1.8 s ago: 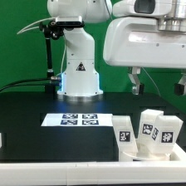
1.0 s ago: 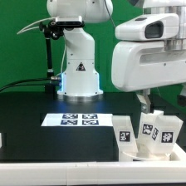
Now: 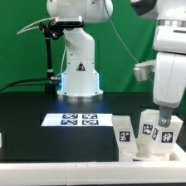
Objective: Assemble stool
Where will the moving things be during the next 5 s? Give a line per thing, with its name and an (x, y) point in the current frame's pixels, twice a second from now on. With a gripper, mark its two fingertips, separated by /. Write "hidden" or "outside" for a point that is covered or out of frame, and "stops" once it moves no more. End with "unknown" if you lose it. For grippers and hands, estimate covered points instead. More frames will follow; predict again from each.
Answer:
white tagged stool leg: (165, 135) (165, 135) (165, 135) (164, 134) (164, 134) (165, 135) (166, 136) (165, 137) (164, 138) (161, 138) (157, 137)
white tagged stool leg: (125, 135) (125, 135) (125, 135) (125, 135) (124, 134) (126, 135) (129, 136) (130, 136) (132, 136) (132, 136) (129, 138)
white tagged stool leg: (149, 128) (149, 128) (148, 128) (147, 128) (146, 128) (146, 128) (145, 128) (146, 127) (146, 127) (145, 128) (143, 129)
gripper: (165, 124)/(168, 115) (164, 125)/(159, 115) (175, 134)/(171, 122) (171, 131)/(172, 126) (164, 129)/(174, 126) (160, 130)/(178, 130) (159, 130)/(178, 132) (155, 130)/(172, 135) (155, 128)/(165, 135) (158, 128)/(158, 133) (158, 123)/(166, 133)

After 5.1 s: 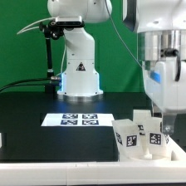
white tagged stool leg: (128, 138) (128, 138) (128, 138) (128, 138) (128, 138) (128, 138) (127, 137) (126, 135) (123, 134) (122, 135) (124, 135)
white tagged stool leg: (142, 129) (142, 129) (142, 129) (142, 129) (142, 129) (142, 129) (143, 129) (146, 129) (149, 129) (150, 129) (153, 129)
gripper: (159, 120)/(169, 128) (150, 114)/(180, 117) (150, 117)/outside (149, 118)/(183, 116) (155, 122)/(172, 118) (153, 127)/(165, 119) (159, 135)/(172, 127) (159, 133)/(168, 129) (156, 132)/(170, 130) (146, 133)/(166, 134) (147, 131)/(164, 135)

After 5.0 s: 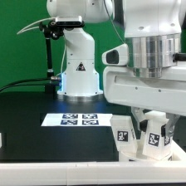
white tagged stool leg: (158, 139) (166, 141) (166, 141) (167, 141) (168, 140) (167, 140) (167, 140) stops
white tagged stool leg: (124, 135) (126, 134) (127, 136) (128, 136) (130, 134) (129, 136) (128, 137) stops
white tagged stool leg: (153, 129) (153, 130) (150, 129) (148, 129) (149, 128) (147, 129) (145, 129) (144, 129) stops
gripper: (147, 131)/(164, 135) (159, 131)/(161, 137) (163, 131)/(160, 136) (167, 131)/(160, 135) (168, 131)/(161, 134) (169, 127)/(162, 132) (170, 116)/(182, 117) (159, 116)/outside (156, 120)/outside (158, 121)/outside (154, 121)/(183, 118)

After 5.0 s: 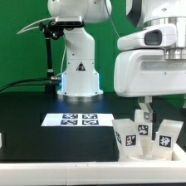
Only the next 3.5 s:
white tagged stool leg: (166, 139) (166, 140) (164, 137) (156, 138) (148, 139) (136, 141) (133, 139) (133, 139)
white tagged stool leg: (128, 138) (127, 138) (128, 127) (127, 127) (126, 126) (134, 126) (137, 128) (137, 128)
white tagged stool leg: (144, 129) (144, 129) (149, 126) (158, 128) (167, 130) (169, 137) stops
round white stool seat: (145, 156) (144, 156) (142, 151) (143, 151) (144, 151) (146, 155) stops
gripper: (154, 121)/(183, 118) (167, 141)/(178, 135) (168, 140)/(176, 137) (151, 140)/(167, 139) (138, 141)/(158, 142) (125, 139)/(141, 144) (121, 138)/(134, 144) (116, 131)/(142, 139)

